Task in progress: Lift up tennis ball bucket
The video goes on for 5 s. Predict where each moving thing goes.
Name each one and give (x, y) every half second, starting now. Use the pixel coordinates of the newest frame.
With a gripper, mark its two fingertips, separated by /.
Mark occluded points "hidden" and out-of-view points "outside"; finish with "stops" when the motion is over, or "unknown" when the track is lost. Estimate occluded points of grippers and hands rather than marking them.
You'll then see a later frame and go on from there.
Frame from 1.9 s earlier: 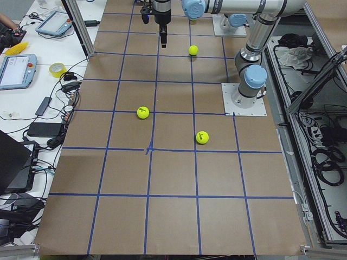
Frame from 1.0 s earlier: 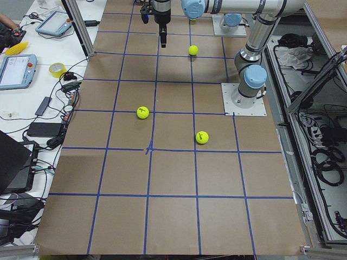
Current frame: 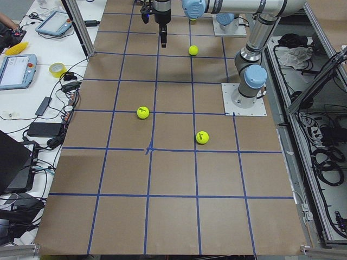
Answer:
clear tennis ball can: hidden hidden hidden hidden hidden hidden hidden (141, 15) (144, 37) (146, 44) (149, 51)
robot's right gripper: outside outside outside (136, 2)/outside (136, 3)/outside outside (140, 7)/(135, 1) (147, 28)/(138, 24) (149, 50)/(138, 48) (156, 64)/(146, 62) (158, 68)/(148, 66)

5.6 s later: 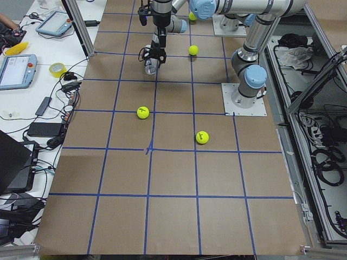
clear tennis ball can: (152, 59) (151, 59) (150, 59) (149, 60) (149, 60) (149, 60) (149, 60) (149, 60) (141, 58) (131, 57) (133, 56)
robot's left gripper: (162, 52)/(160, 40) (162, 53)/(161, 40) (155, 60)/(153, 46) (147, 67)/(145, 53) (145, 71)/(143, 57) (149, 72)/(147, 58) (150, 71)/(148, 58) (150, 67)/(148, 58) (140, 59)/(140, 56) (129, 48)/(129, 48) (133, 46)/(133, 46)
robot's right gripper: (158, 68)/(146, 66) (156, 50)/(142, 46) (154, 16)/(141, 11) outside outside outside outside outside outside outside outside

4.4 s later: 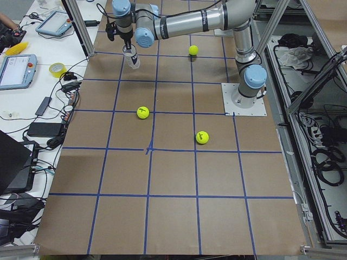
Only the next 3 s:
robot's left gripper: (130, 49)/(129, 48) (132, 46)/(132, 46) (135, 45)/(135, 45) (137, 45)/(137, 45) (135, 43)/(140, 37) (134, 32)/(140, 23) (138, 40)/(141, 28)

